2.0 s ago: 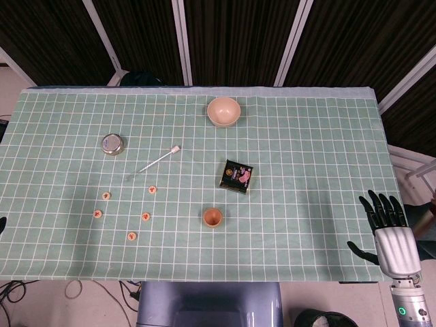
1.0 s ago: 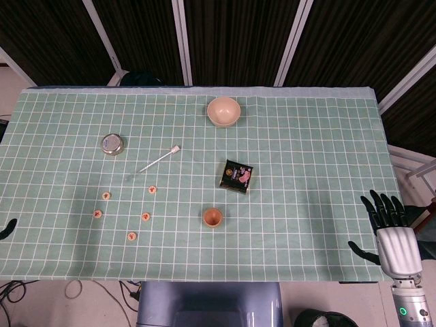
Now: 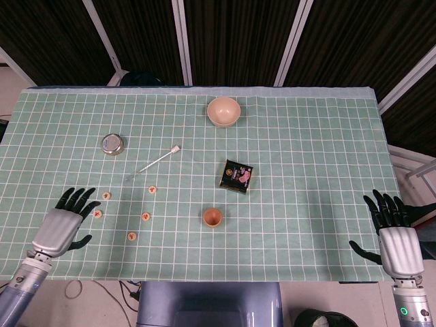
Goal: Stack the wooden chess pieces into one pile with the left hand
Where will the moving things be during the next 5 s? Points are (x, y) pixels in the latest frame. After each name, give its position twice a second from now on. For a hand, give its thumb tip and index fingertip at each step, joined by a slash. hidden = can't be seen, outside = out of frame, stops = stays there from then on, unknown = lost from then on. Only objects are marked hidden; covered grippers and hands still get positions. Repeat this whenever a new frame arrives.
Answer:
round wooden chess piece: (131, 236) (131, 236) (131, 236) (131, 236) (133, 236) (133, 231) (138, 217) (144, 217) stops
left robot hand: (90, 237)/(99, 203) (111, 245)/(121, 221) (123, 245)/(131, 227) (127, 243)/(134, 227) (130, 242)/(138, 228) (131, 237)/(137, 223) (138, 223)/(144, 208) (143, 222)/(149, 208) stops

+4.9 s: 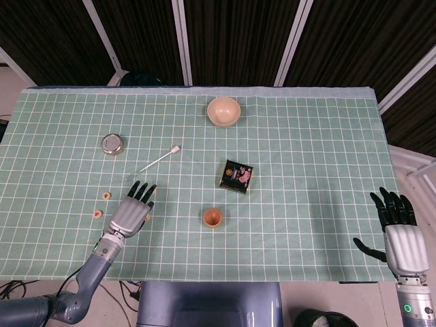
left robot hand: (144, 221)/(151, 208) (140, 221)/(147, 206) (139, 221)/(145, 207) (139, 221)/(145, 206) (141, 220)/(149, 205) (143, 221)/(150, 207) (143, 221)/(150, 207) (144, 221)/(151, 208) (145, 221)/(152, 208) (142, 221)/(150, 207) (140, 208)/(147, 191)

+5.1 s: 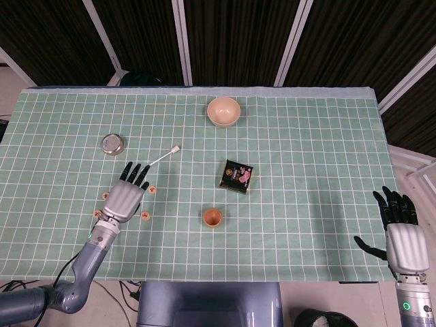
left robot hand: (139, 206)/(146, 187) (147, 196)/(154, 176) (151, 195)/(159, 178) (150, 195)/(158, 179) (151, 196)/(159, 181) (150, 196)/(158, 181) (143, 200)/(150, 183) (142, 213)/(149, 197) (143, 220)/(151, 206) stops

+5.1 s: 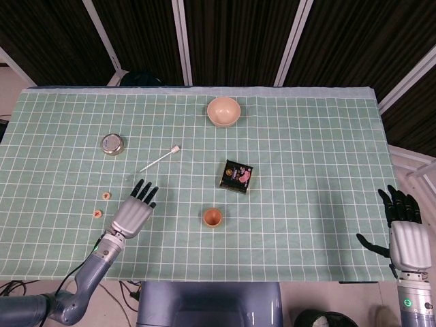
round wooden chess piece: (97, 214) (97, 214) (97, 214) hidden (97, 214) (97, 214) (97, 214) (98, 214) (98, 214) (116, 209) (136, 211)
left robot hand: (145, 221)/(153, 207) (145, 221)/(153, 207) (135, 220)/(144, 203) (113, 218)/(120, 199) (97, 219)/(103, 202) (94, 221)/(99, 205) (95, 220)/(100, 206) (96, 219)/(102, 206) (97, 219)/(102, 206) (114, 214)/(120, 201) (134, 217)/(141, 202)

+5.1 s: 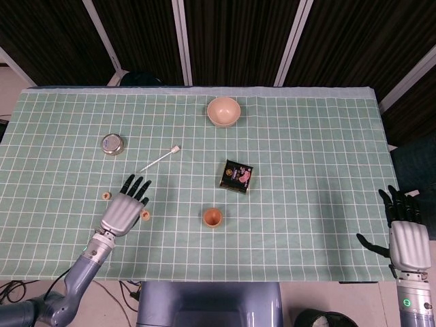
left robot hand: (138, 217)/(146, 203) (141, 219)/(149, 205) (141, 219)/(150, 205) (142, 219)/(151, 205) (142, 220)/(152, 205) (132, 216)/(140, 198) (109, 204)/(113, 183) (104, 202)/(108, 184) (106, 203)/(109, 188) stops

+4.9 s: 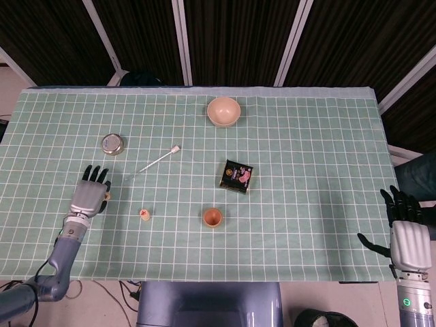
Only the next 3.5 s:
round wooden chess piece: (106, 197) (106, 197) (113, 198) (131, 209) (138, 214) (142, 213) stops
left robot hand: (106, 202)/(108, 189) (106, 202)/(109, 189) (113, 203)/(116, 190) (129, 215)/(135, 200) (136, 220)/(143, 206) (140, 220)/(148, 206) (141, 219)/(149, 205) (139, 218)/(148, 202)

